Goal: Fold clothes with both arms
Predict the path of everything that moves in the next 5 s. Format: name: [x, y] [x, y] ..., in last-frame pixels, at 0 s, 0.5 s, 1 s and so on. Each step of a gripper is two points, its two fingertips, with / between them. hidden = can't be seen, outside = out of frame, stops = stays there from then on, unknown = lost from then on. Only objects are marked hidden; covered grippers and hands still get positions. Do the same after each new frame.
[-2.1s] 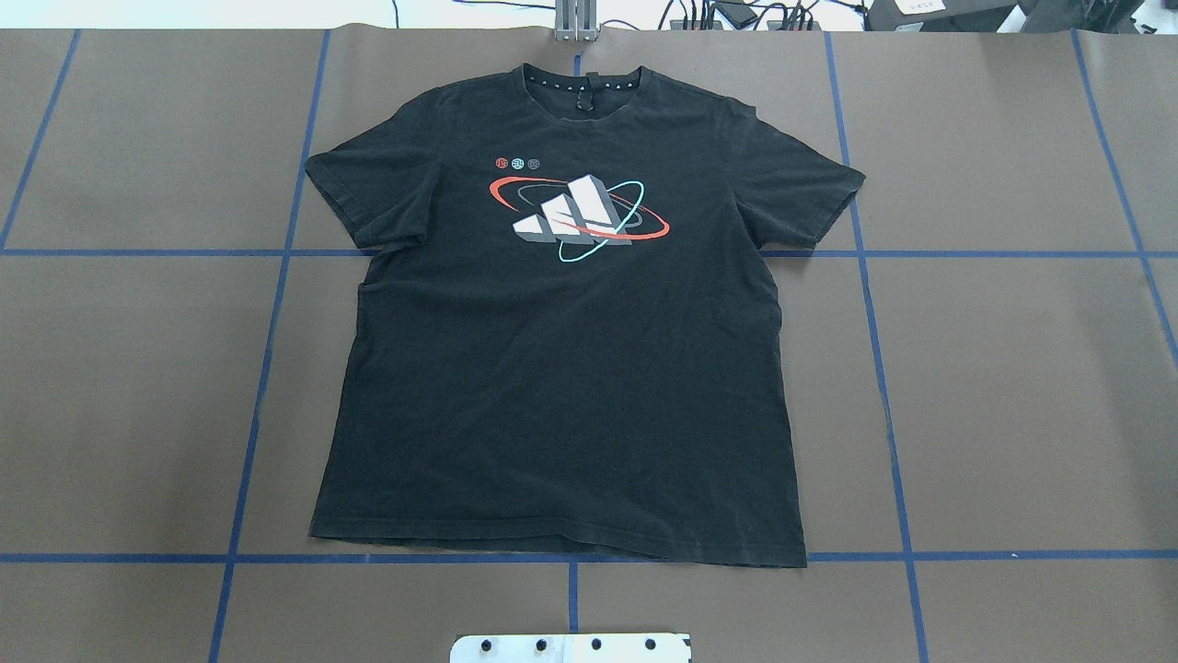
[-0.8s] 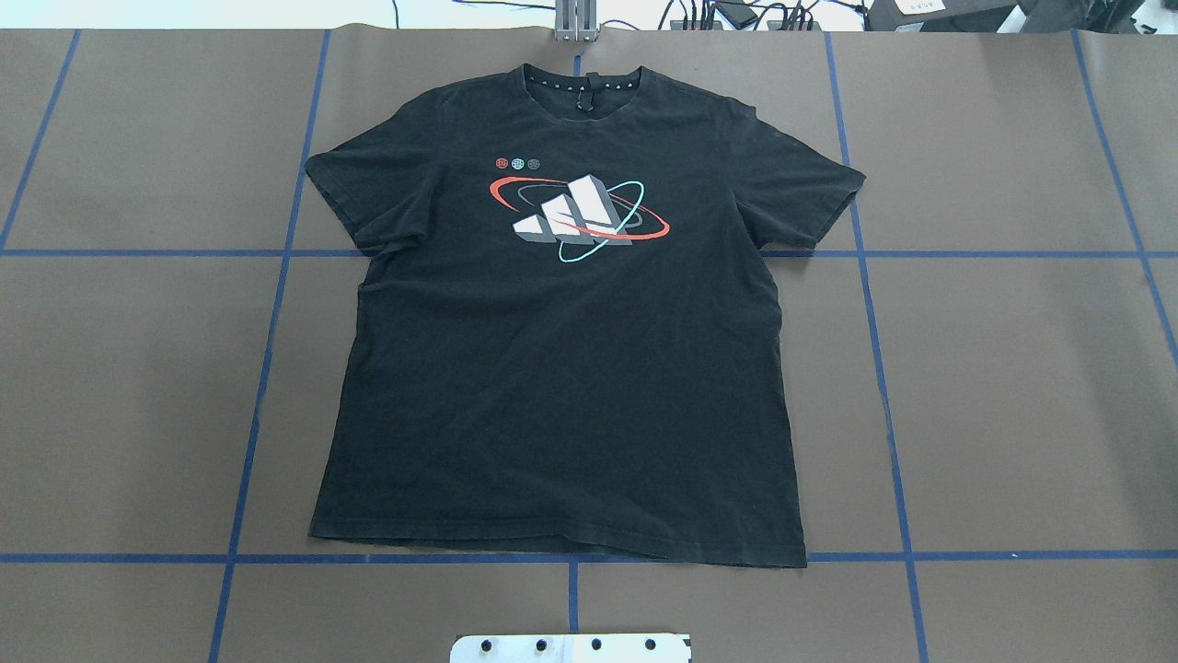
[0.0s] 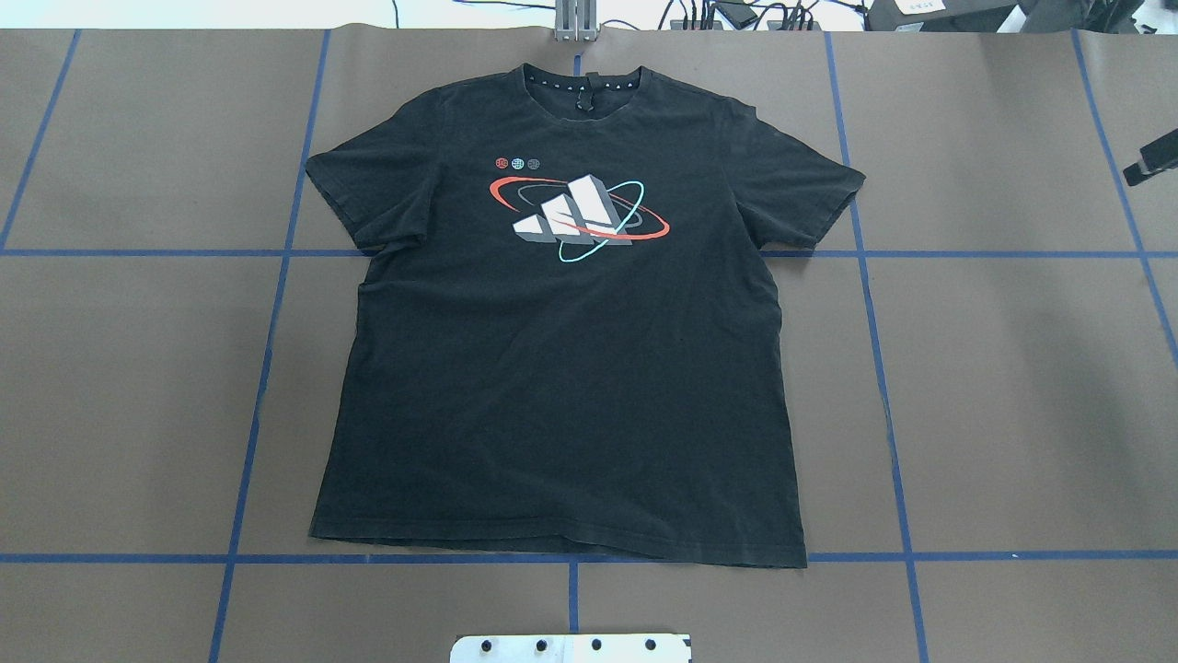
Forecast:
robot's left gripper: outside outside/[54, 100] [26, 92]/[86, 105] [30, 91]/[90, 104] [33, 86]/[93, 99] [36, 82]/[95, 95] [35, 83]/[95, 95] [35, 83]/[95, 96] [34, 83]/[93, 96] stops
robot's right gripper: [1123, 179]/outside [994, 143]/[1053, 130] [904, 145]/[959, 132] [856, 165]/[904, 157] [845, 180]/[885, 174] [844, 185]/[879, 179] [851, 185]/[867, 182] [851, 181]/[851, 181] [846, 165]/[846, 165] [738, 133]/[738, 133] [629, 129]/[629, 129]

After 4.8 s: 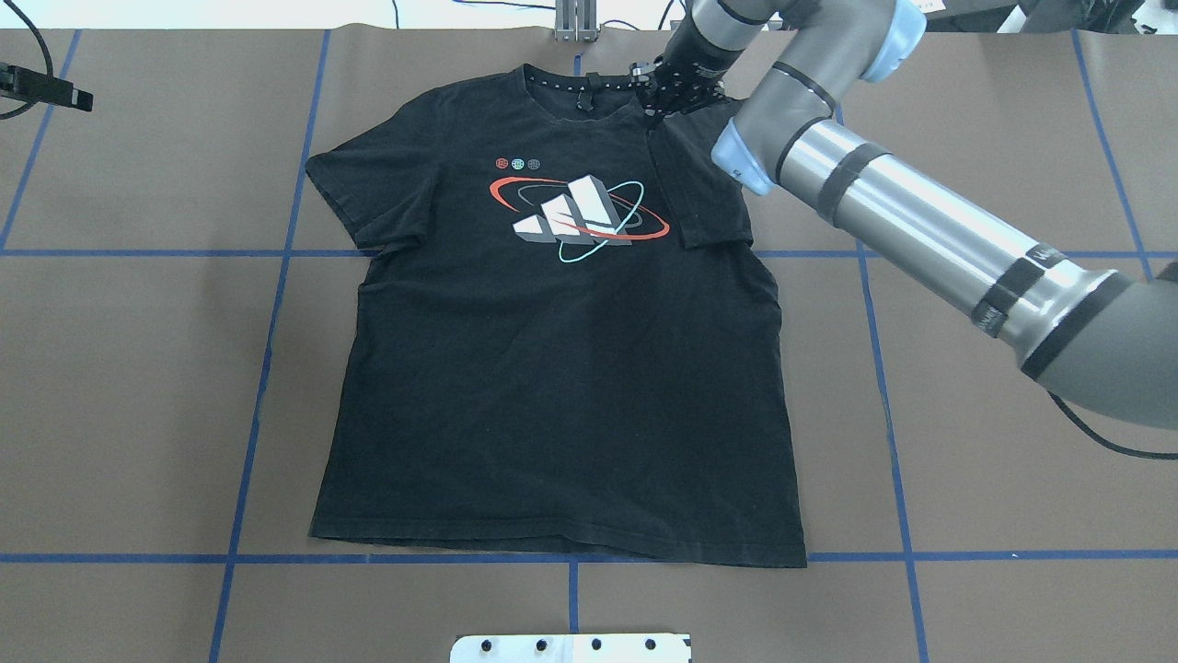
robot's left gripper: [29, 89]/[88, 102] [27, 89]/[87, 102] [31, 90]/[90, 102] [93, 103]/[150, 111] [220, 126]/[275, 127] [282, 147]/[332, 145] [298, 151]/[341, 150] [301, 157]/[339, 156] [302, 160]/[339, 160] [306, 165]/[338, 165] [314, 167]/[337, 167]
robot's right gripper: [649, 126]/[649, 126] [620, 135]/[620, 135] [614, 133]/[624, 133] [586, 105]/[643, 114] [642, 120]/[701, 134] [670, 136]/[730, 150] stops

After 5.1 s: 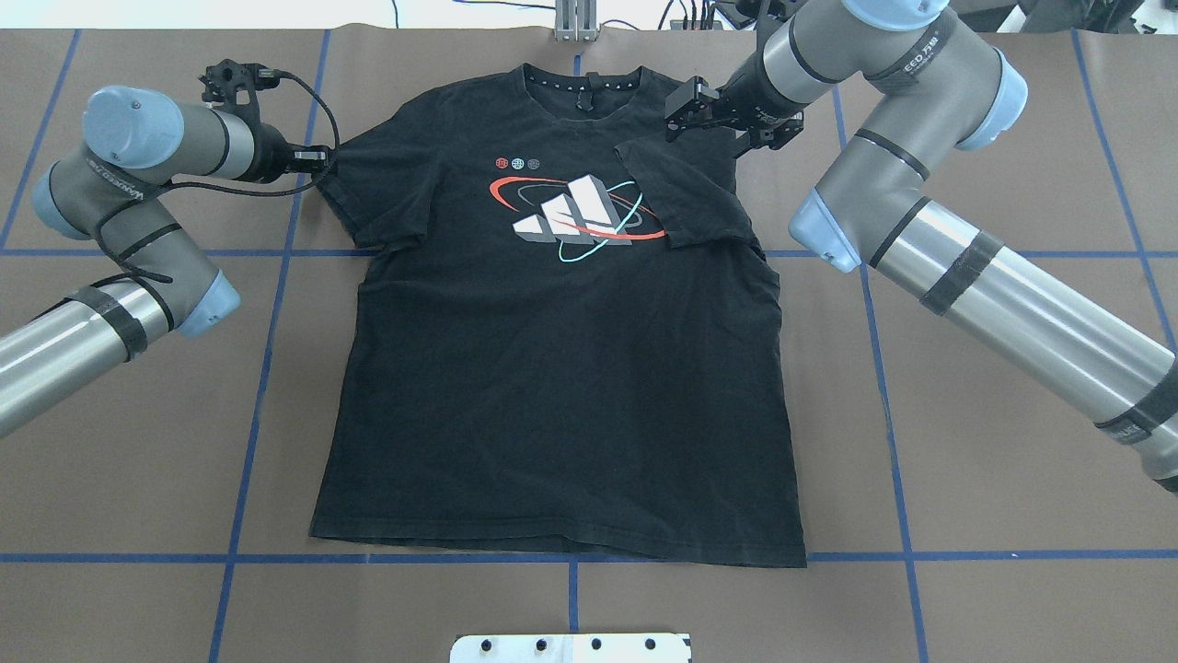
robot's left gripper: [318, 167]/[335, 167] [329, 163]/[330, 163] [351, 146]/[352, 146] [411, 133]/[411, 133] [486, 123]/[486, 123] [529, 145]/[530, 144] [533, 141]/[539, 137] [480, 182]/[527, 149] [369, 239]/[425, 203] [302, 269]/[360, 236] [287, 271]/[346, 242]
robot's right gripper: [670, 138]/[731, 152] [671, 137]/[731, 152] [671, 137]/[732, 152] [673, 138]/[734, 152] [680, 136]/[740, 151] [689, 141]/[749, 156] [691, 139]/[751, 155] [697, 146]/[756, 171] [761, 261]/[820, 287] [790, 420]/[854, 437] [769, 517]/[836, 524]

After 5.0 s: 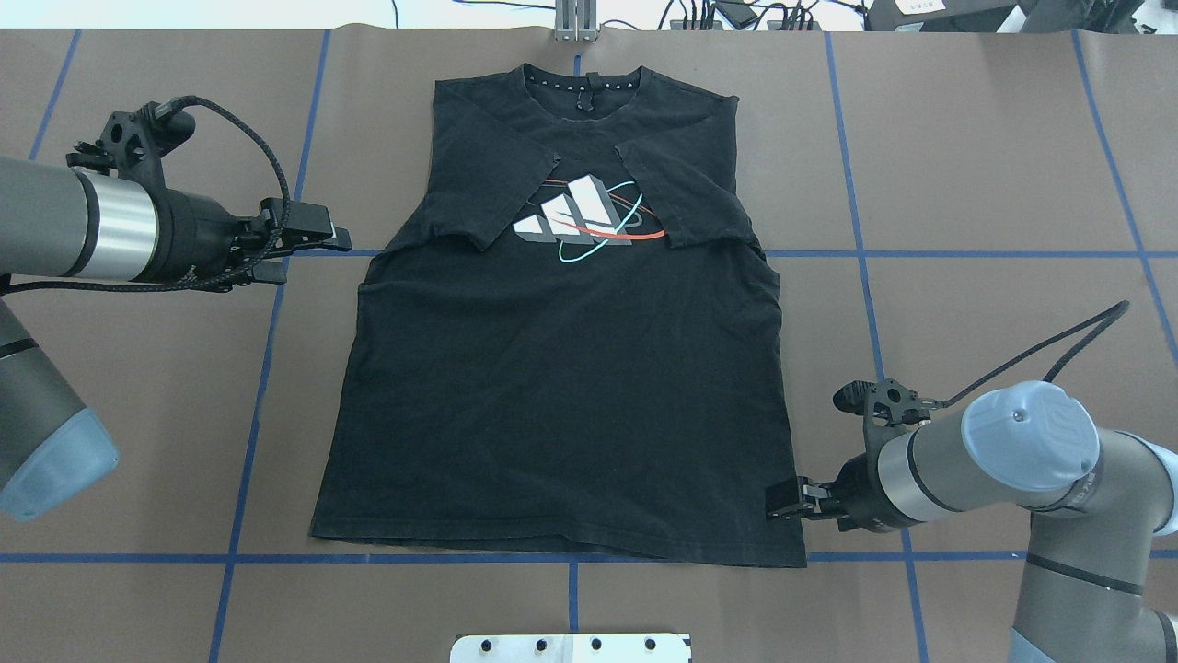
robot's left gripper: [287, 271]/[347, 242] [282, 271]/[342, 243] [281, 270]/[341, 242] [280, 269]/[340, 241] [279, 268]/[339, 239] [275, 271]/[335, 242] [274, 271]/[333, 243] [262, 278]/[322, 250] [233, 359]/[293, 336] [260, 473]/[321, 452] [283, 510]/[346, 488]
robot's right gripper: [770, 514]/[836, 521] [769, 545]/[829, 550] [768, 561]/[821, 565] [776, 564]/[817, 567] [780, 565]/[815, 567] [782, 566]/[812, 568] [795, 562]/[796, 562] [791, 556]/[793, 556] [782, 554]/[783, 554] stops

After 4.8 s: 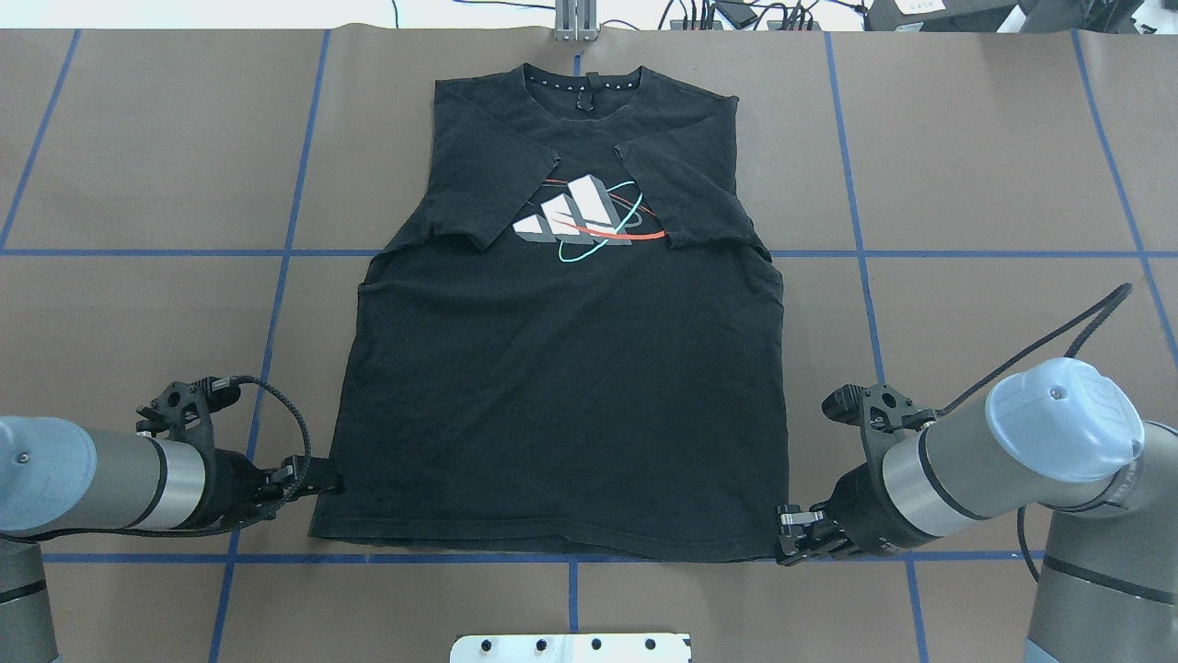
black printed T-shirt: [571, 326] [571, 326] [571, 326] [571, 326] [571, 326] [571, 326] [574, 344] [582, 382] [589, 420] [594, 441] [594, 395]
robot's left gripper: [276, 505]/[339, 483] [300, 512]/[364, 491] [302, 523]/[366, 503] [308, 527]/[364, 510] [314, 527]/[358, 513] [327, 523]/[346, 517] [336, 519]/[338, 519] [328, 539]/[330, 539] [315, 601]/[317, 600] [297, 661]/[299, 661] [299, 582]/[302, 582]
robot's right gripper: [779, 555]/[781, 556] [778, 555]/[779, 555] [778, 553]/[779, 554] [779, 551]/[780, 551] [779, 551]/[781, 551] [780, 550]/[781, 550] [782, 549]/[784, 549] [803, 564]/[805, 564] [874, 634]/[876, 635] outside [912, 523]/[913, 523]

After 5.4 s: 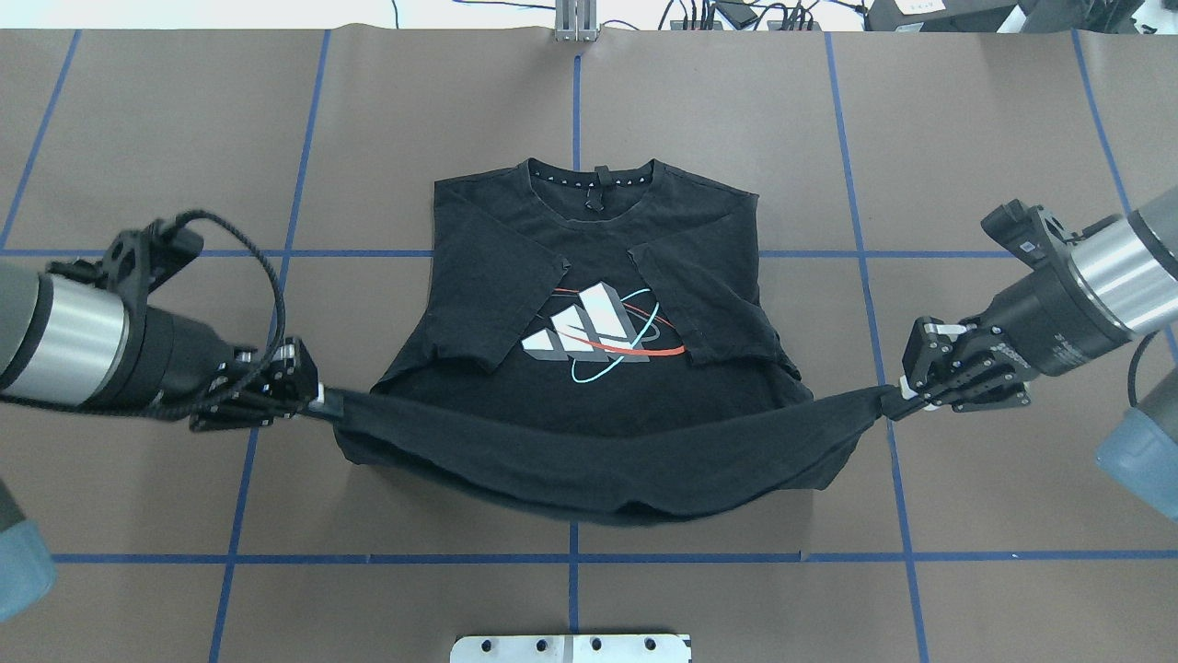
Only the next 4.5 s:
black printed T-shirt: [593, 354] [582, 324] [581, 308] [587, 301] [591, 295] [589, 290] [584, 278] stops
robot's left gripper: [336, 417]/[338, 416] [323, 280]/[325, 279] [321, 241]/[323, 239] [365, 209]/[367, 207] [402, 173]/[403, 172] [388, 179]/[389, 178] [366, 161]/[367, 159] [360, 151]/[361, 150] [373, 150]/[374, 149] [372, 158]/[393, 139]
robot's right gripper: [883, 413]/[885, 413] [840, 326]/[841, 326] [853, 253]/[854, 254] [828, 210]/[829, 211] [809, 195]/[810, 195] [816, 183]/[817, 184] [828, 179]/[829, 180] [823, 171]/[824, 172] [802, 159]/[803, 160] [796, 160]/[799, 162]

